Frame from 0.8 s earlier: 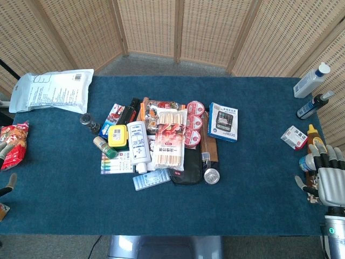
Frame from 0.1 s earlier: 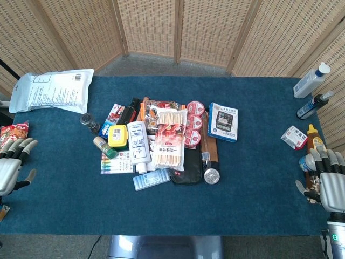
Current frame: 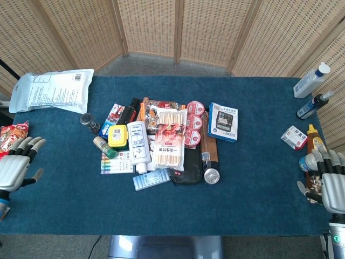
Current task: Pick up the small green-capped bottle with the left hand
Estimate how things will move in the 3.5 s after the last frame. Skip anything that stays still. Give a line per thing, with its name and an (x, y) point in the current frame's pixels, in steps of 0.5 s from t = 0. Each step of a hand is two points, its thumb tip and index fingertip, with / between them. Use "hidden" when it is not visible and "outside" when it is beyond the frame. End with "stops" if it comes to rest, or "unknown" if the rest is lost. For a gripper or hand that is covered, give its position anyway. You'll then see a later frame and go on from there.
small green-capped bottle: (105, 147) (105, 147) (105, 147) (105, 149) (96, 158) (92, 162) (88, 163) (80, 156)
left robot hand: (42, 170)/(45, 140) (73, 166)/(77, 134) (91, 165)/(97, 134) (99, 167)/(107, 136) (99, 169)/(107, 137) (97, 170)/(101, 144) (94, 170)/(95, 150) (88, 162)/(87, 144)
right robot hand: (299, 182)/(314, 150) (304, 185)/(321, 153) (309, 186)/(327, 154) (314, 187)/(333, 155) (313, 187)/(332, 155) (312, 186)/(332, 155) (312, 186)/(332, 154) (309, 187)/(328, 155)

